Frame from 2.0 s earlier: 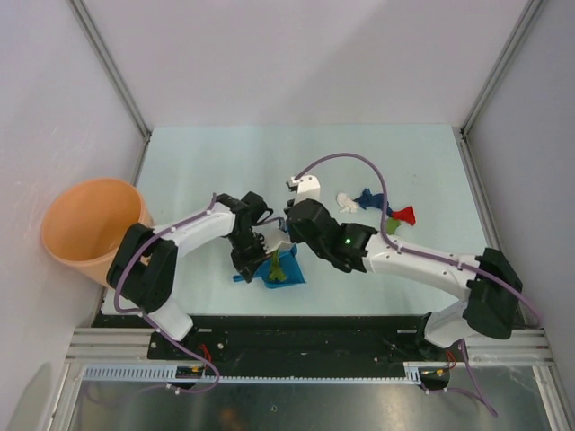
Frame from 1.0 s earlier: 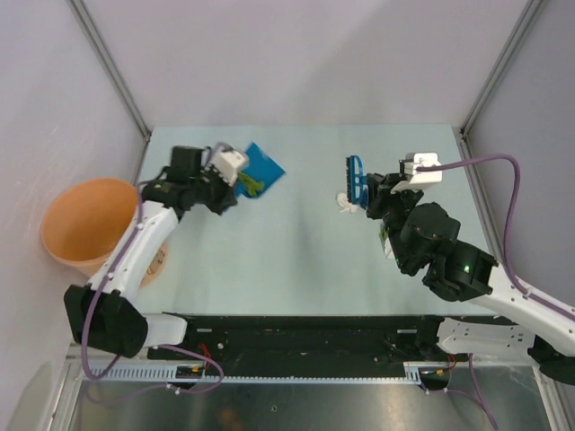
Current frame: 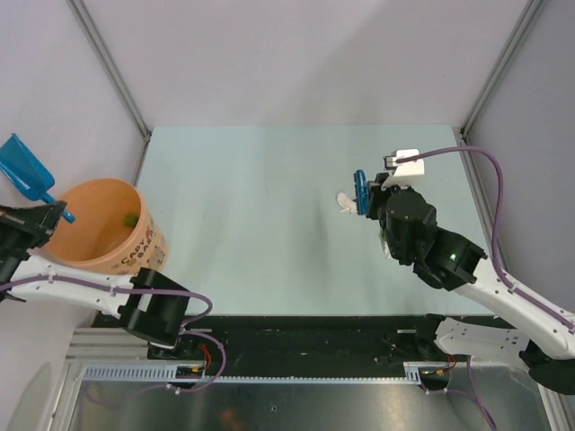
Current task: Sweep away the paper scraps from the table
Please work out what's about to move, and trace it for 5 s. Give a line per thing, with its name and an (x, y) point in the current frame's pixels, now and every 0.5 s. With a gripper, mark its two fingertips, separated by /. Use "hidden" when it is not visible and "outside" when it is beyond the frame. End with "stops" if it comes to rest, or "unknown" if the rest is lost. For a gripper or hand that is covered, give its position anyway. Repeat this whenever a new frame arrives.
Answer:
blue dustpan: (29, 172) (110, 184) (190, 196) (248, 213) (266, 248) (281, 250) (291, 244) (296, 227) (264, 181) (132, 146) (51, 182)
blue hand brush: (363, 192) hidden hidden hidden (367, 218) (347, 231) (319, 231) (326, 198) (358, 174) (360, 186) (357, 190)
small white paper scrap: (347, 203) (344, 206) (341, 208) (330, 219) (318, 236) (314, 240) (294, 249) (285, 239) (254, 198) (138, 169) (60, 204)
dark blue paper scrap: hidden hidden hidden hidden (348, 240) (337, 239) (309, 241) (298, 226) (262, 179) (130, 159) (40, 202)
robot's left gripper: (61, 202)/(61, 202) (127, 179)/(127, 179) (226, 202)/(226, 202) (221, 237)/(221, 237) (239, 265)/(239, 266) (255, 254)/(255, 254) (261, 253)/(261, 253) (274, 244)/(274, 244) (245, 205)/(245, 205) (145, 178)/(145, 178) (83, 211)/(83, 211)
robot's right gripper: (372, 182)/(373, 182) (370, 179)/(371, 178) (354, 173)/(355, 173) (316, 209)/(316, 208) (353, 193)/(354, 193) (354, 215)/(355, 214) (310, 216)/(311, 216) (328, 184)/(329, 183) (375, 162)/(376, 162) (372, 174)/(373, 174) (368, 178)/(369, 178)

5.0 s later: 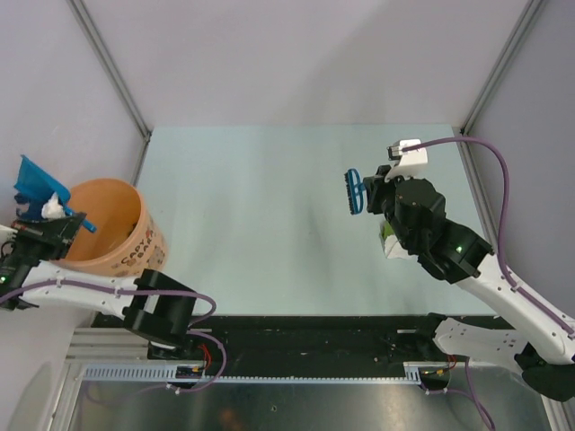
blue dustpan: (44, 186) (77, 187) (143, 158) (249, 185) (263, 244) (255, 263) (258, 261) (264, 251) (277, 231) (240, 175) (127, 147)
blue hand brush: (357, 190) (357, 192) (364, 192) (414, 200) (417, 218) (339, 216) (314, 212) (302, 225) (295, 212) (344, 165) (339, 181)
red paper scrap: hidden hidden hidden (404, 215) (397, 215) (328, 225) (288, 237) (292, 233) (273, 236) (234, 183) (129, 157)
green paper scrap: (390, 228) (390, 228) (390, 228) (390, 228) (388, 229) (366, 234) stops
robot's left gripper: (82, 214)/(82, 214) (112, 208)/(112, 208) (137, 192)/(137, 192) (232, 209)/(233, 209) (234, 253)/(234, 254) (225, 269)/(225, 270) (231, 267)/(231, 268) (237, 260)/(237, 261) (250, 249)/(250, 250) (231, 206)/(232, 206) (138, 184)/(138, 184)
robot's right gripper: (368, 178)/(369, 178) (367, 180)/(368, 180) (369, 180)/(370, 180) (429, 178)/(430, 178) (423, 192)/(424, 192) (324, 201)/(325, 201) (320, 191)/(321, 190) (298, 209)/(299, 208) (303, 193)/(303, 193) (368, 151)/(369, 151) (352, 168)/(353, 168)

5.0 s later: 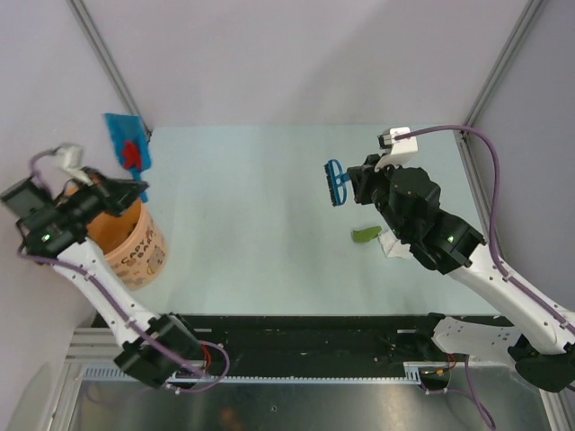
blue dustpan: (129, 145) (66, 180) (69, 178) (76, 173) (83, 167) (182, 166) (275, 224) (274, 248) (276, 254) stops
blue hand brush: (339, 181) (335, 184) (335, 186) (338, 187) (341, 187) (365, 188) (376, 222) (333, 238) (327, 233) (343, 231) (317, 244)
red paper scrap: (131, 155) (68, 189) hidden hidden hidden hidden (108, 253) stops
green paper scrap: (366, 234) (366, 234) (366, 234) (366, 234) (366, 234) (366, 234) (364, 234) (330, 247) (318, 253) (317, 252) (308, 258)
robot's left gripper: (144, 182)/(144, 182) (84, 216)/(84, 216) (132, 203)/(132, 203) (119, 213)/(119, 213) (117, 203)/(117, 203) (180, 197)/(180, 197) (251, 240)/(251, 240) (245, 257)/(245, 258) (247, 254)/(252, 278) (244, 258)/(246, 265) (250, 262)/(250, 262)
robot's right gripper: (353, 168)/(354, 168) (349, 170)/(350, 169) (346, 171)/(347, 171) (353, 173)/(354, 173) (355, 174)/(356, 174) (369, 171)/(370, 170) (381, 198)/(382, 198) (327, 218)/(328, 217) (329, 212)/(330, 211) (346, 210)/(347, 210) (319, 223)/(320, 223)

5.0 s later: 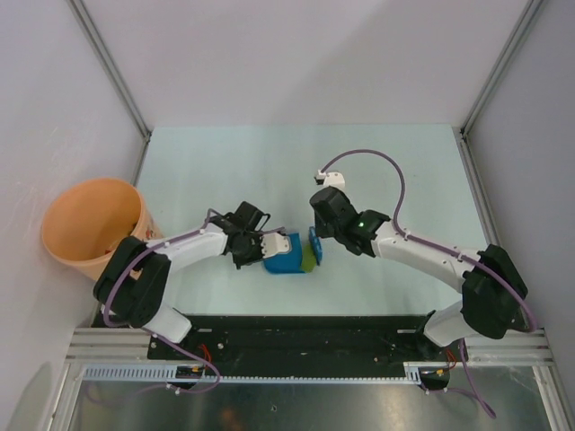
blue dustpan: (279, 254) (291, 259) (273, 216) (194, 167) (63, 172) (100, 175) (243, 181) (276, 218) (275, 244) (276, 263) (283, 259)
blue hand brush: (316, 244) (309, 224) (341, 203) (357, 199) (357, 201) (355, 203) hidden hidden hidden hidden (323, 244)
green paper scrap: (308, 258) (276, 260) (257, 225) (184, 185) (72, 199) hidden hidden hidden hidden hidden hidden
large white paper scrap: hidden hidden (396, 245) (396, 245) (396, 245) (396, 245) (396, 245) (371, 250) (337, 256) (311, 261) (294, 258)
robot's left gripper: (250, 262)/(250, 262) (260, 268)/(260, 268) (255, 250)/(255, 250) (192, 200)/(192, 200) (92, 212)/(92, 212) (120, 208)/(120, 208) (225, 206)/(225, 207) (241, 260)/(241, 260) (243, 259)/(243, 260) (246, 264)/(246, 264) (255, 268)/(255, 269)
robot's right gripper: (319, 223)/(319, 223) (316, 208)/(317, 208) (354, 190)/(355, 190) (370, 187)/(371, 187) (370, 189)/(371, 189) (366, 190)/(367, 190) (425, 187)/(427, 187) (398, 221)/(399, 221) (326, 225)/(326, 225) (359, 225)/(360, 225) (311, 227)/(312, 227)

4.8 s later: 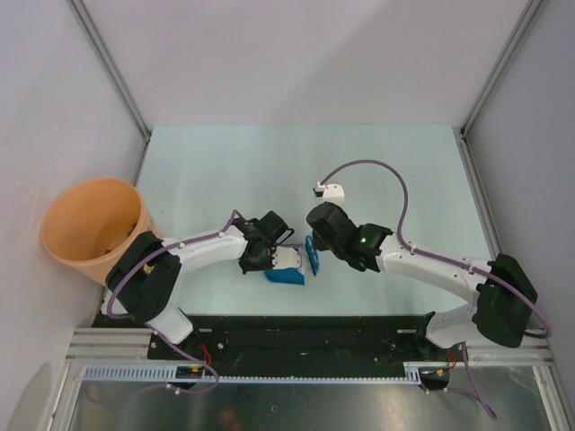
blue dustpan: (279, 265) (292, 247) (205, 203) (117, 159) (83, 180) (98, 175) (232, 184) (312, 208) (323, 221) stops
blue hand brush: (314, 253) (345, 224) (370, 218) (396, 213) (395, 211) (394, 211) (390, 212) (403, 216) (402, 215) (367, 215) (328, 218)
large white paper scrap: (298, 261) (286, 252) (204, 212) (121, 172) (83, 203) hidden hidden hidden hidden hidden hidden
robot's left gripper: (250, 266)/(250, 266) (261, 259)/(261, 259) (226, 209)/(226, 209) (134, 193)/(135, 193) (113, 216)/(113, 216) (121, 208)/(121, 208) (231, 211)/(231, 211) (283, 234)/(283, 235) (292, 225)/(297, 239) (277, 180)/(292, 208) (211, 204)/(234, 221)
robot's right gripper: (316, 233)/(317, 233) (354, 209)/(355, 209) (421, 199)/(423, 199) (410, 201)/(411, 201) (408, 200)/(409, 200) (406, 199)/(407, 199) (400, 199)/(401, 199) (414, 201)/(415, 201) (418, 205)/(419, 205) (363, 189)/(364, 189) (313, 215)/(314, 213)

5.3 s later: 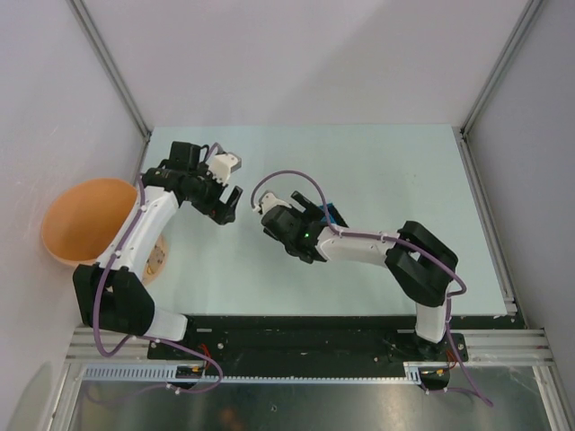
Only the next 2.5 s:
robot's left gripper: (210, 201)/(233, 218) (213, 205)/(235, 222) (209, 229)/(229, 249) (200, 231)/(227, 243) (201, 211)/(230, 220) (190, 207)/(220, 213)
robot's right gripper: (295, 229)/(314, 207) (266, 293)/(269, 262) (334, 248)/(355, 237) (392, 222)/(423, 224) (403, 220)/(433, 225) (398, 208)/(427, 211)

